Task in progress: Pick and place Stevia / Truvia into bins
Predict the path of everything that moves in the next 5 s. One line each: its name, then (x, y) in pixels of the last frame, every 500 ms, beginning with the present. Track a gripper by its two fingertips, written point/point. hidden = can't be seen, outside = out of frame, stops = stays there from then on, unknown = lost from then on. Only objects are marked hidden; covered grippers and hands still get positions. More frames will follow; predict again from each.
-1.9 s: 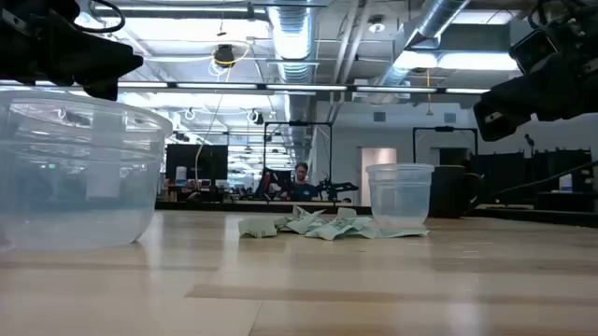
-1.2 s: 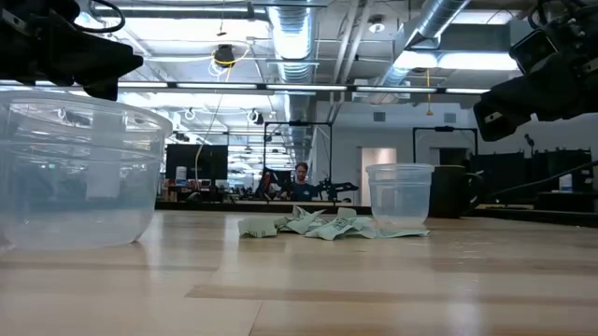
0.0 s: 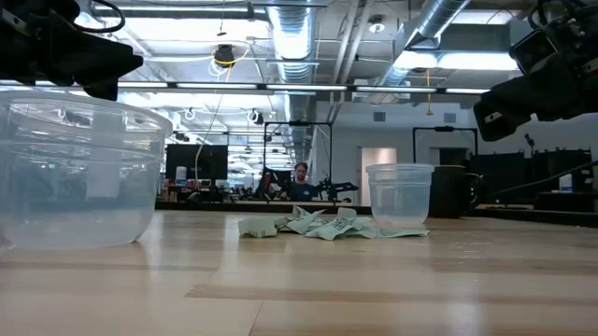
robot's left gripper: (140, 61)/(132, 54) (140, 61)/(132, 54) (140, 61)/(132, 54) (140, 61)/(132, 54) (140, 61)/(132, 54) (140, 61)/(132, 54) (140, 61)/(132, 54) (140, 61)/(132, 54) (140, 61)/(132, 54) (130, 25)/(119, 18) (142, 60)/(135, 53)
robot's right gripper: (492, 95)/(484, 100) (492, 95)/(484, 100) (492, 95)/(484, 100) (492, 95)/(484, 100) (489, 95)/(481, 99) (483, 34)/(475, 39) (485, 21)/(477, 25) (473, 18)/(468, 22) (459, 32)/(455, 36) (463, 20)/(460, 23) (453, 76)/(449, 79)

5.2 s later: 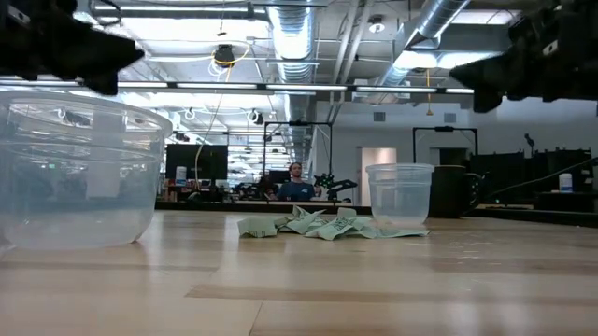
robot's left gripper: (141, 47)/(133, 41) (140, 47)/(132, 41) (131, 68)/(121, 61) (151, 15)/(140, 7) (181, 16)/(170, 10) outside outside outside (172, 2)/outside stops
robot's right gripper: (453, 67)/(450, 70) (453, 67)/(450, 71) (461, 121)/(458, 125) (450, 81)/(446, 85) (428, 103)/(425, 107) (404, 91)/(400, 94) (389, 114)/(386, 117) (404, 118)/(388, 127) (416, 159)/(394, 164) (422, 222)/(400, 220) (414, 241)/(394, 237)

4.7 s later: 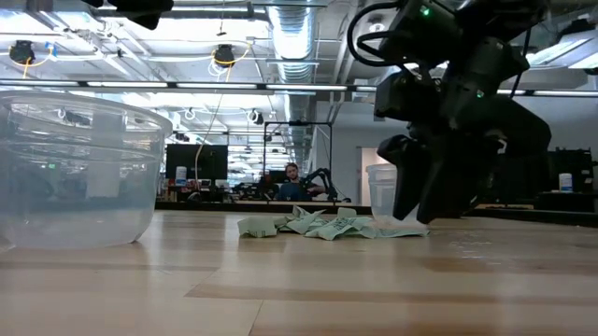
green sweetener packet: (397, 231) (391, 231) (391, 230) (406, 213) (416, 175) (407, 146) (401, 140) (400, 142) (401, 142) (398, 142) (400, 216)
robot's left gripper: (172, 2)/outside (171, 1)/outside (171, 2)/outside (171, 2)/outside (172, 2)/outside (172, 3)/outside (171, 3)/outside (179, 17)/(172, 7) (177, 32)/(172, 24) stops
robot's right gripper: (419, 220)/(397, 218) (407, 238)/(389, 236) (411, 235)/(401, 234) (433, 220)/(426, 220) (432, 173)/(428, 173) (418, 142)/(417, 142) (406, 143)/(406, 143) (409, 143)/(407, 144) (410, 143)/(408, 144) (404, 143)/(402, 144) (404, 140)/(400, 144)

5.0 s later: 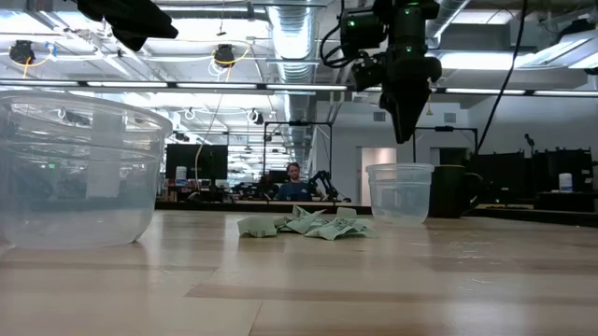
green printed sweetener packet: (335, 230) (335, 230) (335, 230) (335, 230) (335, 230) (335, 230) (335, 230) (335, 230) (335, 230) (341, 231) (351, 230)
robot's right gripper: (404, 140)/(400, 144) (360, 116)/(358, 124) (354, 116)/(358, 127) (346, 168)/(354, 174) (347, 201)/(354, 203) (341, 200)/(350, 202) (341, 200)/(349, 202) (341, 200)/(349, 202) (341, 200)/(350, 202) (343, 223)/(351, 222) (353, 225)/(357, 224)

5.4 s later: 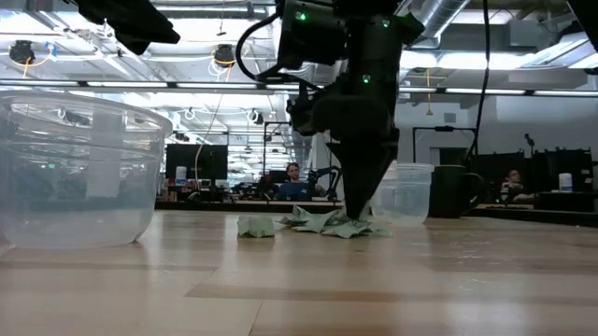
green sweetener packet: (357, 216) (356, 215) (354, 214) (354, 214) (354, 214) (354, 214) (359, 216) (366, 215) (380, 201) (385, 150) (396, 159)
green printed sweetener packet: (352, 230) (352, 230) (352, 230) (352, 230) (352, 230) (352, 230) (359, 230) (366, 230) stops
robot's right gripper: (353, 215)/(355, 215) (352, 190)/(353, 190) (351, 192)/(353, 192) (349, 198)/(351, 198) (347, 198)/(349, 198) (346, 203)/(349, 203) (355, 220)/(356, 218) (367, 219)/(367, 219) (382, 200)/(382, 200) (389, 125)/(389, 125) (401, 159)/(401, 159)

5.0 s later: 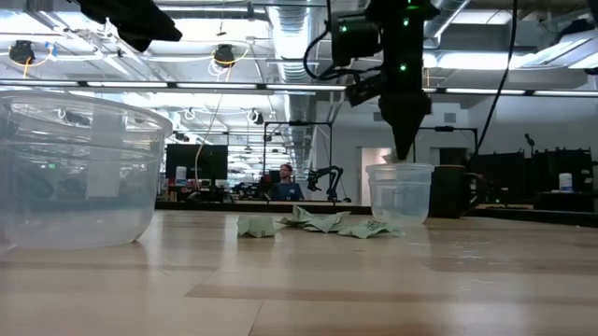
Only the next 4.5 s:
green sweetener packet: (396, 159) (397, 181) (398, 198) (398, 204) stops
green sweetener packet: (297, 217) (297, 217) (297, 217) (297, 217) (298, 217) (300, 217) (302, 216) (312, 202) (336, 164) (375, 149)
robot's right gripper: (401, 159)/(401, 159) (401, 169)/(400, 168) (386, 159)/(382, 156) (326, 137)/(319, 133) (308, 137)/(304, 138) (310, 195)/(304, 193) (310, 224)/(303, 221) (314, 222)/(311, 221) (338, 160)/(337, 160) (377, 133)/(376, 133)

